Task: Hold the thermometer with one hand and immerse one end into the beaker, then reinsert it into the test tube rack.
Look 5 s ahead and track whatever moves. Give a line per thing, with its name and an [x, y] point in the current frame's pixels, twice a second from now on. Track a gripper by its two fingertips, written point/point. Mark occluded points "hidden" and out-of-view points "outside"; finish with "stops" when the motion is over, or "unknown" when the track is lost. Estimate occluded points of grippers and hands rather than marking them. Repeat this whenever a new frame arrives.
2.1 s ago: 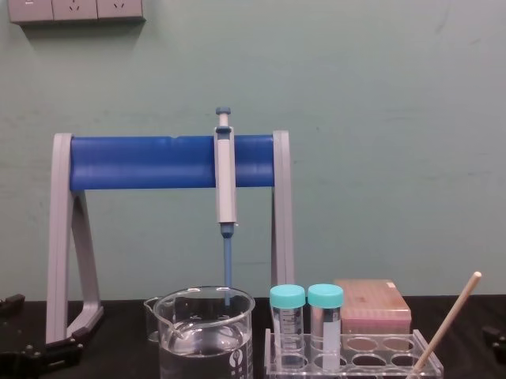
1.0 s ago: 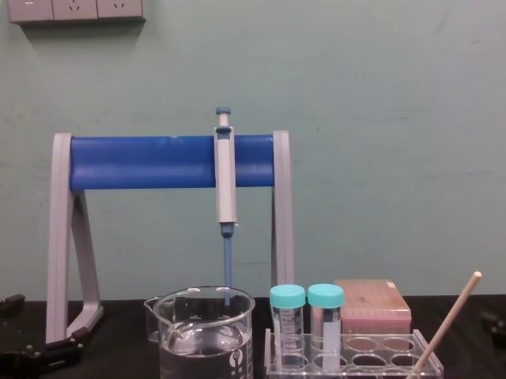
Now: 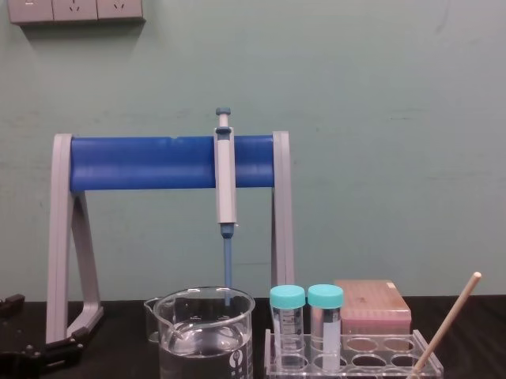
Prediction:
wooden stick thermometer: [432, 343] [432, 343] [432, 343] [432, 343] [432, 343] [432, 343] [435, 341] [436, 330] [438, 316] [439, 302] [450, 266]
right gripper: outside [455, 333]/[496, 292] [438, 321]/[493, 287] [421, 310]/[478, 279] [423, 310]/[472, 284] [437, 303]/[461, 288] [448, 300]/[459, 293] [451, 287]/[460, 281] [452, 272]/[461, 265] [454, 256]/[463, 250] [465, 215]/[474, 210]

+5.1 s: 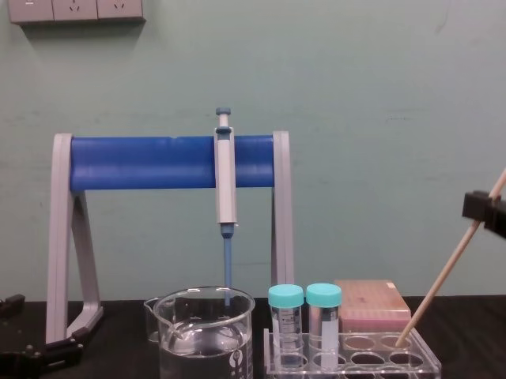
wooden stick thermometer: [452, 258] [451, 189] [418, 118] [303, 67] [234, 97] [213, 153] [210, 195] [205, 213] [203, 227] [198, 242] [198, 255]
right gripper: [468, 206]/[477, 201] [475, 122]/[483, 120] [443, 49]/[451, 49] [322, 0]/[329, 0] [233, 26]/[239, 25] [204, 87]/[209, 84] [199, 130]/[205, 126] [191, 152]/[196, 148] [189, 165]/[194, 161] [183, 179]/[188, 175] [183, 191]/[188, 187]

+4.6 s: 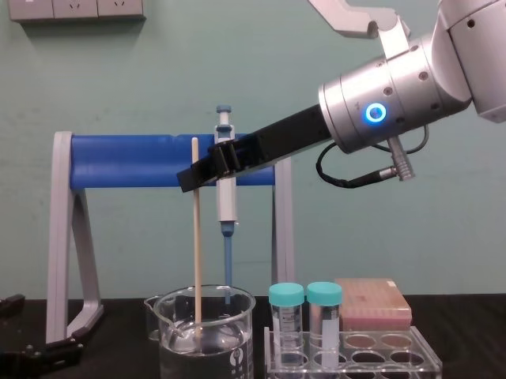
wooden stick thermometer: [197, 245] [198, 257] [200, 264] [201, 270] stops
right gripper: [182, 182]/[187, 178] [183, 193]/[188, 189] [184, 199]/[189, 195] [185, 205]/[190, 201] stops

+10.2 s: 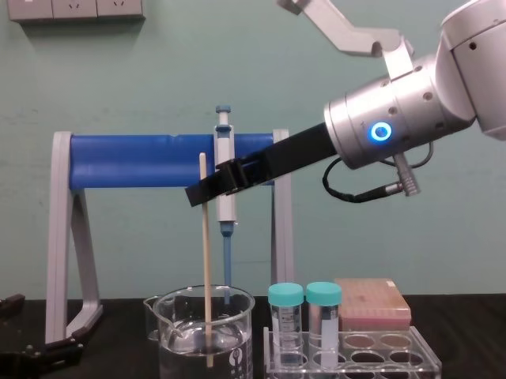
wooden stick thermometer: [206, 260] [212, 220] [224, 169] [274, 131] [384, 162] [426, 216] [409, 231] [402, 246] [397, 276] [396, 293] [392, 303]
right gripper: [191, 197]/[195, 193] [200, 157]/[205, 153] [211, 102]/[217, 99] [263, 59]/[269, 56] [369, 94]/[376, 90] [410, 150]/[416, 147] [395, 165]/[402, 161] [387, 182]/[394, 178] [381, 211]/[387, 207] [379, 229]/[386, 224] [375, 239]/[382, 235]

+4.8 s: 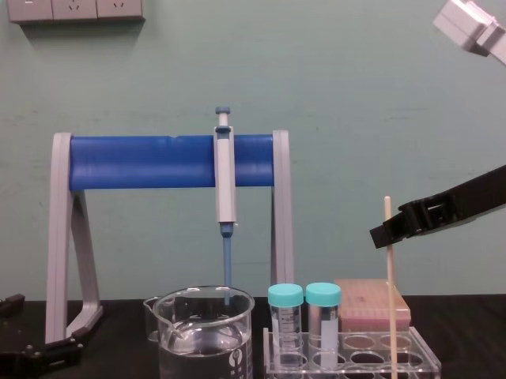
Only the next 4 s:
wooden stick thermometer: [392, 302] [392, 304] [392, 318] [391, 332] stops
right gripper: [376, 238]/[382, 235] [375, 240]/[381, 236] [365, 242]/[387, 236] [356, 243]/[394, 235] [368, 218]/[409, 210] [380, 193]/[424, 185] [413, 193]/[462, 187] [453, 233]/[504, 231] [454, 261]/[504, 259]

